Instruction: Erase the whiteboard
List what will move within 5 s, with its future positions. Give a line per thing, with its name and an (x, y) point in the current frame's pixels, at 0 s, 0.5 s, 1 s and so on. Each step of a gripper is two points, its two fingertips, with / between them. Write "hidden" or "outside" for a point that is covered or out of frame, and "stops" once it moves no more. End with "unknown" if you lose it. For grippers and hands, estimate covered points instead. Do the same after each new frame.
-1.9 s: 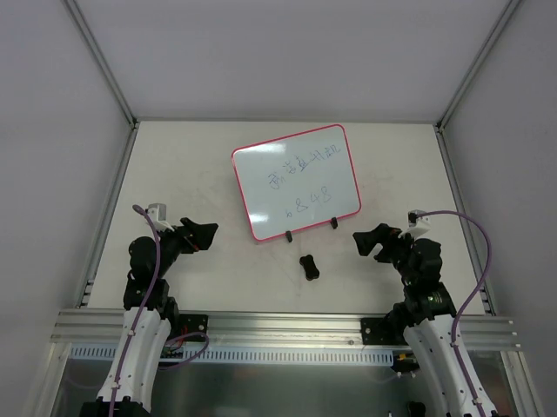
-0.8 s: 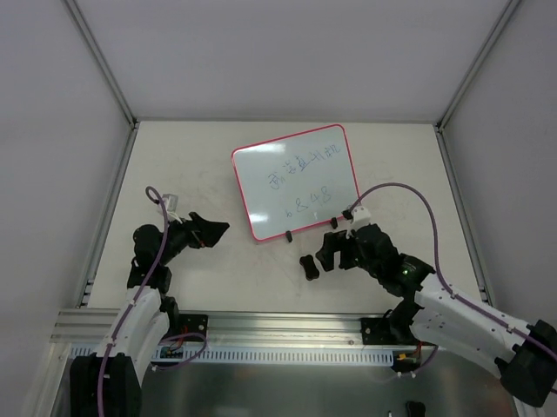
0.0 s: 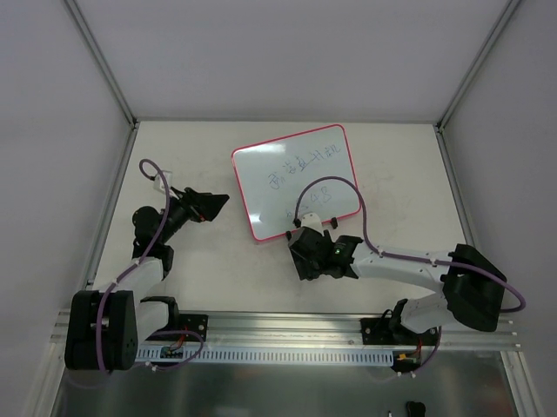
black bone-shaped eraser: (309, 268) (309, 268) (309, 268) (308, 267) (314, 250) (316, 227) (310, 207) (298, 193) (286, 185) (275, 182) (269, 185)
left gripper: (229, 196)/(211, 194) (228, 195)/(210, 191) (228, 195)/(210, 189) (229, 195)/(211, 190) (235, 192)/(221, 189) (244, 192)/(235, 190) (251, 194)/(244, 192) (253, 195)/(247, 194) stops
right gripper: (302, 279)/(319, 275) (300, 278)/(318, 275) (301, 276)/(316, 272) (302, 271)/(313, 268) (309, 253)/(320, 250) (311, 229)/(322, 226) (306, 209)/(316, 206) (294, 195)/(305, 192) (282, 187)/(291, 183) (271, 184)/(281, 179) (266, 186)/(276, 182)

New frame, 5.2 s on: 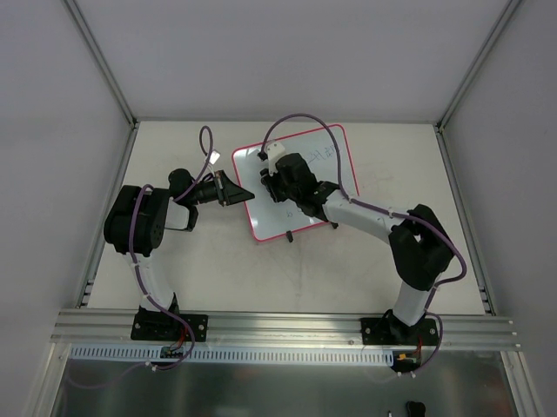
black bone-shaped eraser: (268, 186) (265, 186) (270, 181) (298, 165) (328, 157) (344, 154) (339, 152) (318, 154) (284, 161) (287, 159) (312, 152)
right gripper: (265, 188)/(274, 183) (261, 187)/(271, 183) (267, 183)/(276, 179) (295, 166)/(304, 163) (325, 157)/(334, 156) (341, 154)/(351, 153) (336, 152)/(345, 150) (314, 155)/(323, 152) (280, 162)/(289, 159) (283, 160)/(293, 157) (309, 152)/(319, 149)

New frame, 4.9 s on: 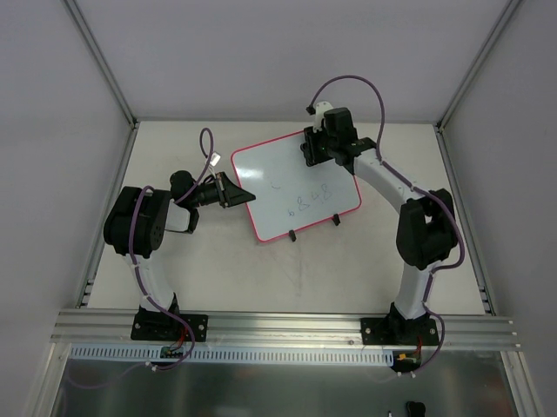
black bone-shaped eraser: (307, 153) (331, 148) (333, 149) (332, 152) (304, 162) (272, 176) (259, 191) (278, 195) (304, 188) (285, 188) (272, 191)
right gripper: (305, 153)/(314, 150) (328, 148)/(338, 146) (330, 149)/(340, 147) (329, 152)/(338, 150) (300, 163)/(309, 160) (268, 176)/(278, 173) (254, 193)/(264, 189) (274, 195)/(284, 192) (301, 188)/(311, 186) (281, 189)/(291, 185) (267, 192)/(277, 189)

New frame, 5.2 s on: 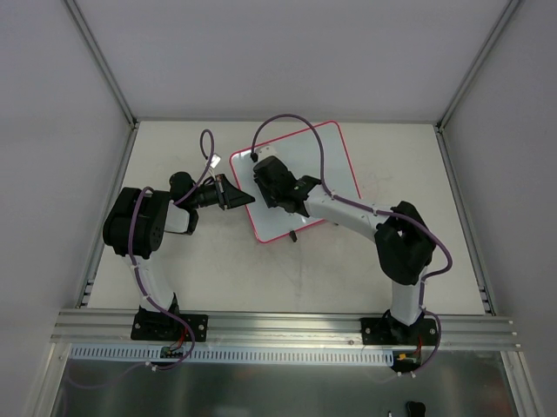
black bone-shaped eraser: (266, 193) (285, 188) (335, 189) (334, 188) (288, 203) (279, 206) (311, 191) (347, 183) (327, 188) (289, 202) (282, 208)
right gripper: (262, 194)/(272, 190) (282, 188)/(292, 185) (332, 189)/(342, 189) (331, 188)/(340, 187) (284, 204)/(293, 202) (275, 206)/(285, 203) (307, 191)/(317, 190) (344, 181)/(353, 183) (322, 187)/(332, 188) (284, 202)/(294, 201) (277, 208)/(287, 207)

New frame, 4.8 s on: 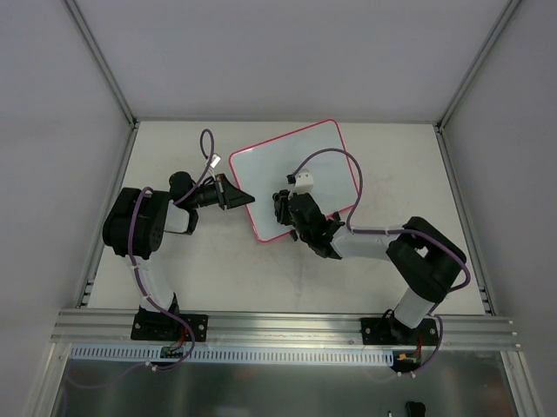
black bone-shaped eraser: (280, 208) (284, 208) (319, 195) (340, 187) (326, 193) (289, 210) (293, 203) (323, 183) (329, 174) (331, 171) (328, 179)
right gripper: (276, 208)/(285, 207) (279, 208)/(289, 208) (314, 194)/(324, 196) (336, 185)/(345, 189) (322, 191)/(332, 194) (285, 209)/(294, 211) (289, 201)/(299, 204) (319, 181)/(329, 185) (325, 172)/(335, 176) (327, 168)/(337, 172) (324, 177)/(333, 181)

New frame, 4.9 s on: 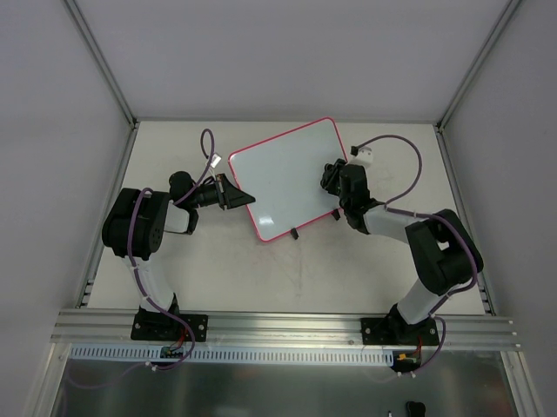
black bone-shaped eraser: (329, 176) (323, 198) (329, 221) (330, 247) (328, 263) stops
left gripper: (256, 200)/(252, 198) (256, 200)/(252, 198) (256, 200)/(252, 198) (256, 200)/(252, 198) (256, 201)/(251, 198) (256, 202)/(249, 199) (257, 205)/(247, 201) (251, 206)/(239, 200) (233, 210)/(219, 208) (225, 221)/(209, 222) (225, 230)/(210, 229)
right gripper: (325, 174)/(334, 178) (319, 196)/(328, 200) (326, 220)/(335, 221) (326, 246)/(336, 245) (323, 263)/(336, 261) (321, 264)/(337, 262) (322, 261)/(339, 259) (325, 254)/(343, 254) (334, 255)/(351, 255) (343, 261)/(359, 262) (344, 264)/(361, 266)

